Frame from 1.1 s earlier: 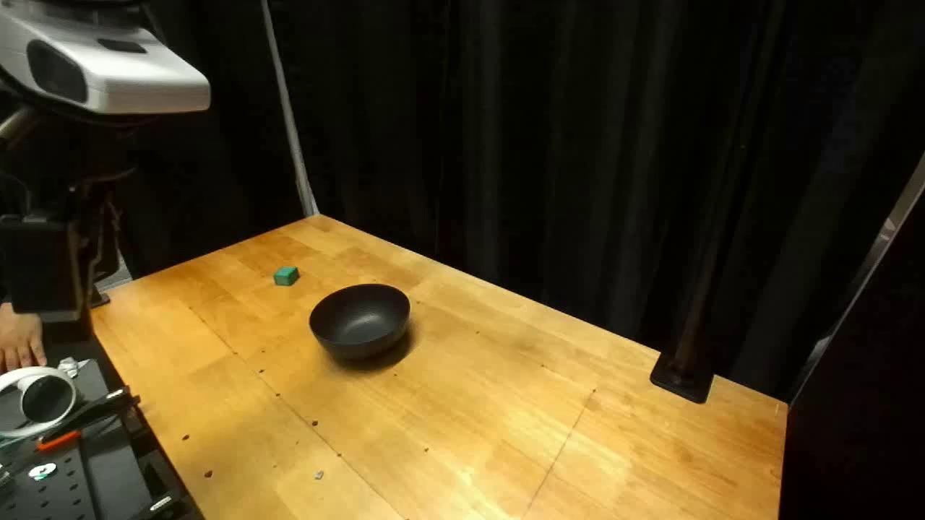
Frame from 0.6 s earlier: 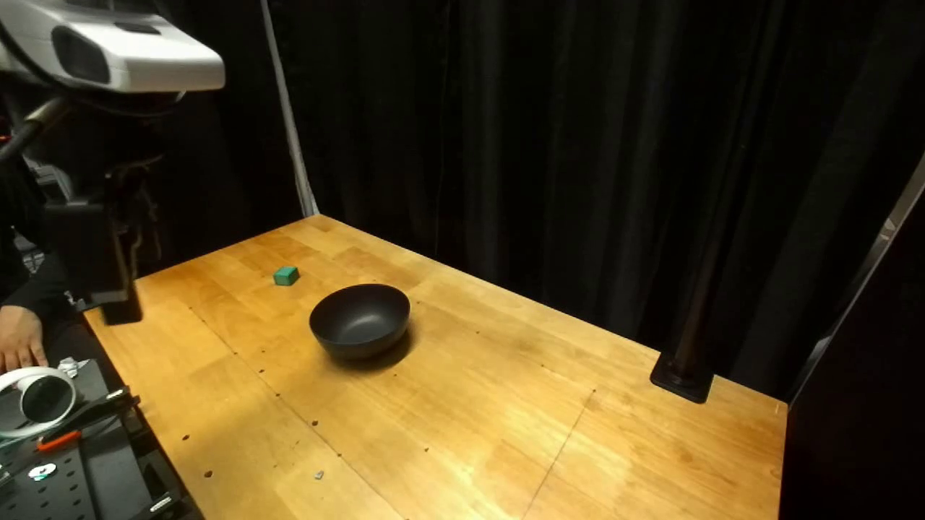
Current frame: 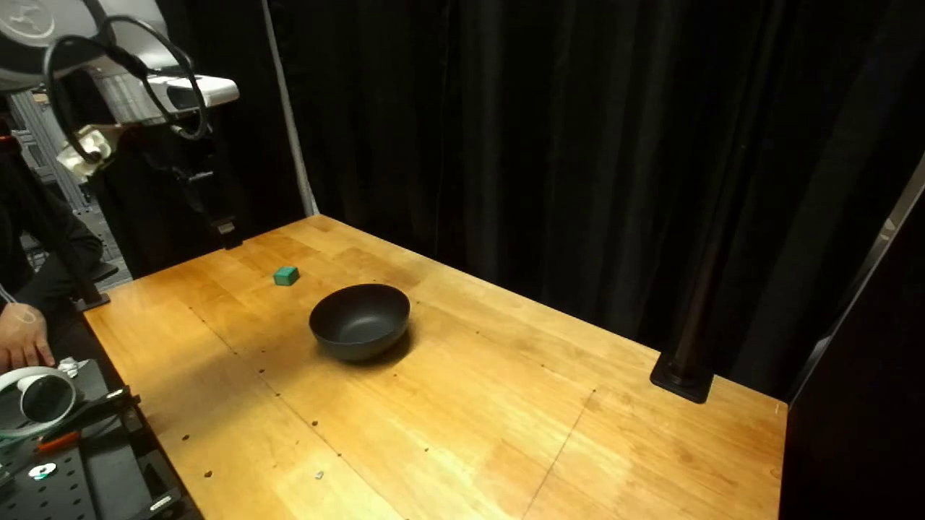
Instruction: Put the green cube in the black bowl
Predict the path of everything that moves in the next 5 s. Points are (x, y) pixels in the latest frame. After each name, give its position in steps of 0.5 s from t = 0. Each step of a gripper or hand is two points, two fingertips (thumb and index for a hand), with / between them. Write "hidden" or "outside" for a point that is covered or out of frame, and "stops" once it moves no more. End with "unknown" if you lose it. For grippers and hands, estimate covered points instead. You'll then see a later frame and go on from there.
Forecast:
green cube: (286, 276) (286, 276) (286, 276) (286, 276) (289, 274) (289, 274) (293, 279) (325, 270) (342, 292) (348, 328) (348, 328)
human hand on the left: outside outside (27, 247)/(13, 247) (31, 249)/(20, 254) (22, 251)/(9, 248) (6, 256)/(0, 257) outside outside outside outside outside
gripper: (236, 246)/(220, 232) (235, 256)/(214, 243) (260, 265)/(239, 255) (277, 288)/(258, 278) (291, 279)/(273, 272) (305, 276)/(290, 271) (304, 279)/(295, 274) (335, 275)/(328, 273) (383, 262)/(376, 262) (385, 266)/(376, 266) (298, 279)/(288, 271)

